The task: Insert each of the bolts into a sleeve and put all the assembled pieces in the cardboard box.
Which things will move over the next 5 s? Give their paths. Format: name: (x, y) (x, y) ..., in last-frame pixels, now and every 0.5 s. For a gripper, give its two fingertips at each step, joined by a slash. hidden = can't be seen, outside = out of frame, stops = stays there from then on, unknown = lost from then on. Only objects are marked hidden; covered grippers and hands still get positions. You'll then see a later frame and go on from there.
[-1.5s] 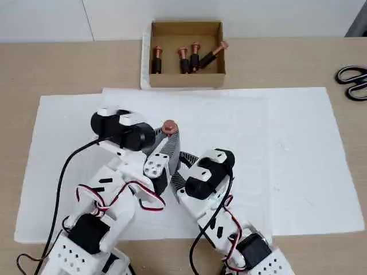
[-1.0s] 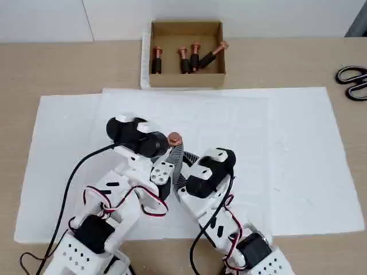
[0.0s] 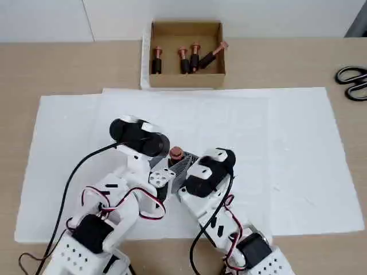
copper bolt: (176, 155) (194, 146) (211, 137) (206, 90) hidden hidden hidden (176, 61) stops
black sleeve: (175, 162) (193, 153) (211, 144) (206, 97) hidden hidden hidden (176, 60) stops
assembled copper bolt with black sleeve: (184, 61) (184, 61) (184, 61) (184, 61) hidden hidden hidden (166, 62) stops
left gripper: (167, 151)/(191, 156) (100, 158)/(124, 153) (33, 166)/(57, 151) (15, 166)/(43, 156) (16, 166)/(43, 157) (17, 167)/(43, 157) (17, 168)/(44, 158) (17, 168)/(44, 158) (67, 155)/(91, 147) (67, 152)/(91, 145) (71, 154)/(94, 147)
right gripper: (170, 162)/(181, 152) (186, 151)/(199, 143) (203, 139)/(217, 135) (198, 93)/(213, 89) (192, 75)/(207, 72) (186, 58)/(200, 55) (181, 48)/(200, 44) (181, 41)/(204, 37) (195, 10)/(224, 4) (212, 16)/(249, 13) (267, 0)/(314, 0)

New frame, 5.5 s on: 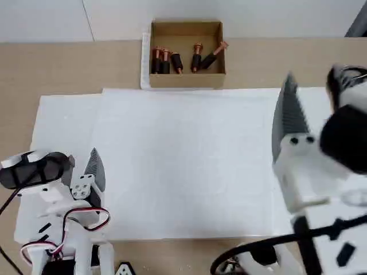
left gripper: (71, 155)/(95, 148) (73, 147)/(96, 141) (77, 148)/(99, 143) (83, 156)/(105, 151) (87, 162)/(109, 158) stops
right gripper: (290, 72)/(334, 65) (254, 120)/(286, 115) (241, 130)/(268, 125) (229, 150)/(253, 144) (224, 164)/(250, 157) (225, 167)/(255, 162) stops

